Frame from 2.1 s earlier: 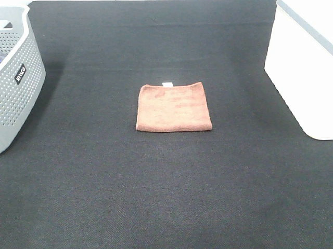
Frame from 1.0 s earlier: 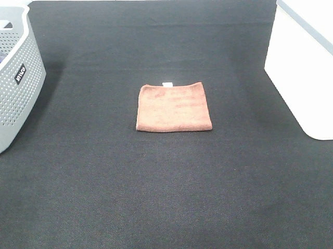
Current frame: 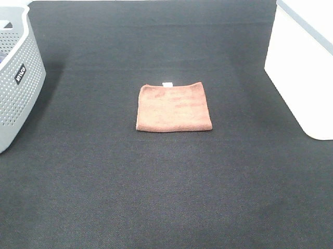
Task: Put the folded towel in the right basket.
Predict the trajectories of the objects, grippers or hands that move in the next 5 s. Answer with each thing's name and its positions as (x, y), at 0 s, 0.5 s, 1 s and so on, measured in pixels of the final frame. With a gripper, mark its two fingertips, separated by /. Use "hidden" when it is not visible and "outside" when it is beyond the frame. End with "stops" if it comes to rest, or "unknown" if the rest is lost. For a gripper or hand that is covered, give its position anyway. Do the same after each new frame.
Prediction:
black robot gripper: outside outside outside outside outside outside outside outside (198, 95)/(225, 102) (192, 100)/(219, 107) (190, 108)/(211, 112)

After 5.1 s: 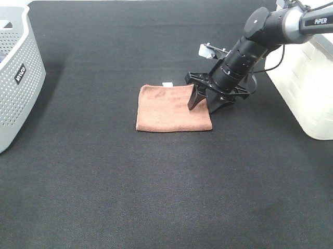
folded orange towel: (174, 108) (178, 100) (196, 76) (239, 27) (298, 6) (332, 8) hidden hidden hidden hidden hidden
black robot gripper: (190, 109)/(210, 113) (193, 101)/(202, 99) (201, 64)/(206, 63) (216, 33)/(221, 31) outside outside outside outside outside outside outside

